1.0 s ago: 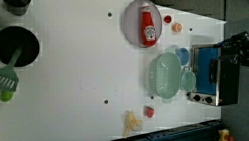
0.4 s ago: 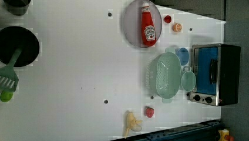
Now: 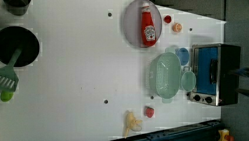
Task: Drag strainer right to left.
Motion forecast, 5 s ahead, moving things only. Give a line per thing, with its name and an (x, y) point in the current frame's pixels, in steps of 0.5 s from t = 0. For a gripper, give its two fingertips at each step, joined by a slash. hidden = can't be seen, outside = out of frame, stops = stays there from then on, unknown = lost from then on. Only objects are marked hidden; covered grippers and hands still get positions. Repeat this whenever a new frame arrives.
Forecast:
green oval strainer: (165, 76) (165, 76) (165, 76) (165, 76) (163, 75) (161, 74) (147, 75) (137, 75) (130, 75) (121, 75) (108, 76)
black robot gripper: (229, 72)/(236, 90) (177, 73)/(186, 88) (166, 65)/(170, 81) (159, 67)/(159, 84) (155, 67)/(155, 85) (152, 66)/(152, 84) (135, 67)/(135, 85) (123, 67)/(124, 86) (117, 66)/(118, 86) (108, 65)/(109, 86) (94, 67)/(96, 88)

